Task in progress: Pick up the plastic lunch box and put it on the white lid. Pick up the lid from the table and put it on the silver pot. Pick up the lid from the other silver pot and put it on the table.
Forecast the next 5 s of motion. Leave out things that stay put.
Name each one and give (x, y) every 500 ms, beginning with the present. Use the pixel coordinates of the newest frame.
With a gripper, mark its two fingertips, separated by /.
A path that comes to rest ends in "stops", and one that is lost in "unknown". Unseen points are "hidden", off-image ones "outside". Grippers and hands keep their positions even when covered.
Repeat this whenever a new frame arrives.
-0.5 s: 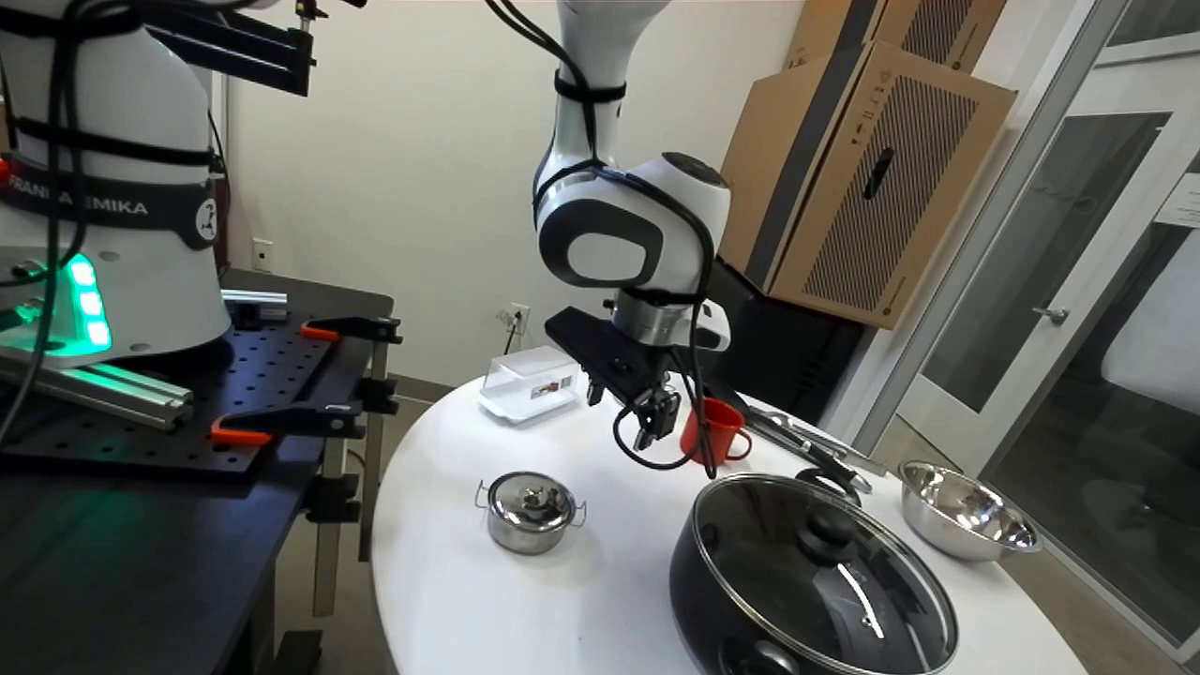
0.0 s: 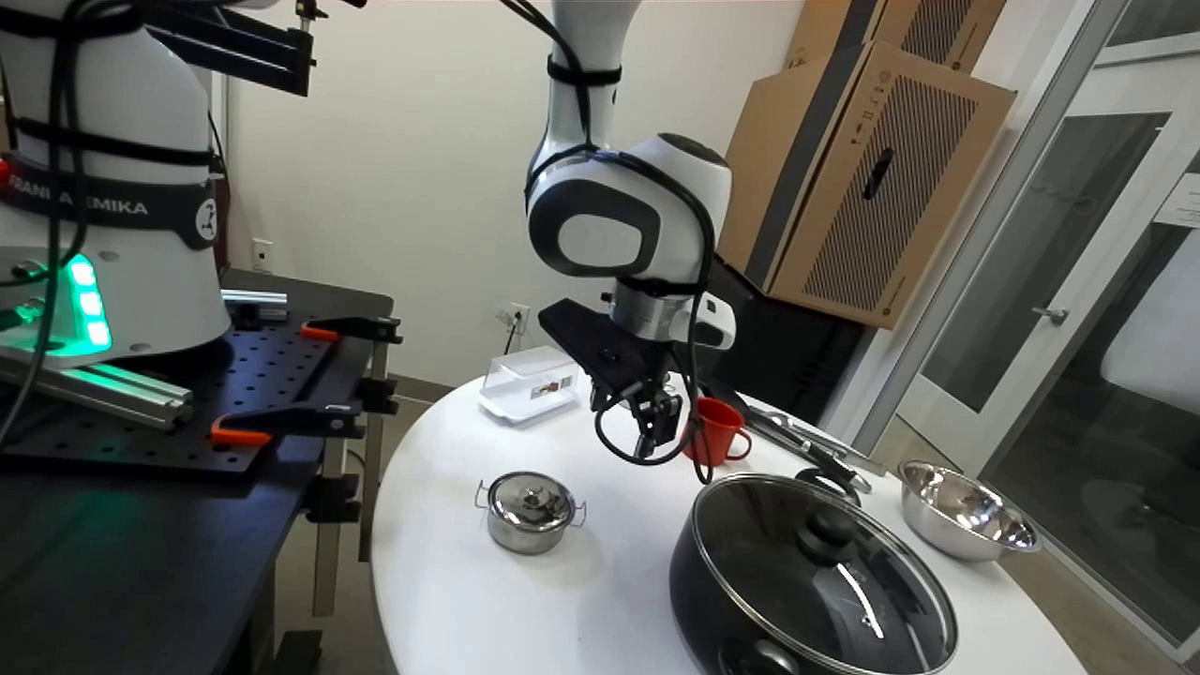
gripper: (640, 456)/(599, 412) (603, 472)/(563, 424) (577, 485)/(545, 434) (566, 500)/(540, 448) (556, 509)/(533, 458) (552, 518)/(531, 469) (549, 513)/(539, 486) (548, 499)/(548, 499) (551, 511)/(542, 488) (546, 521)/(530, 476) (542, 509)/(537, 494)

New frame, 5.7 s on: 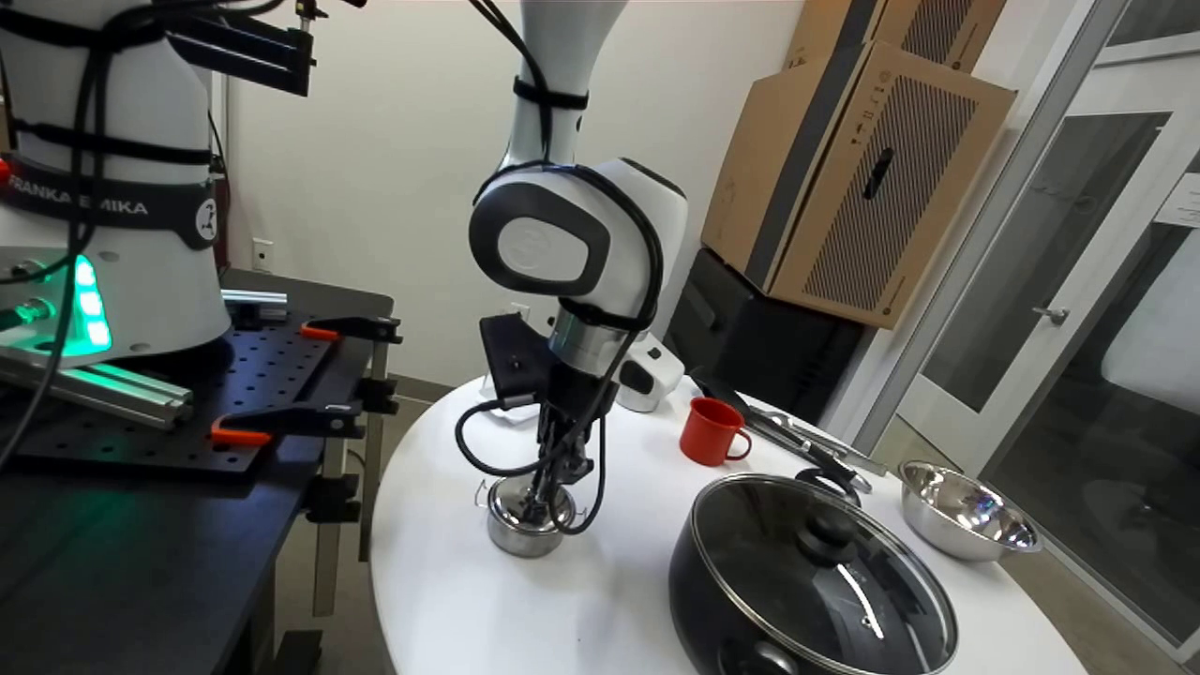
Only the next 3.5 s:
small silver pot lid: (532, 502) (555, 465) (586, 442) (622, 428) (611, 462) (607, 475) stops
gripper: (545, 501)/(542, 490) (561, 467)/(557, 457) (604, 421)/(599, 413) (636, 422)/(632, 413) (621, 458)/(618, 450) (616, 479)/(612, 470) (628, 487)/(617, 458) (632, 461)/(616, 417)

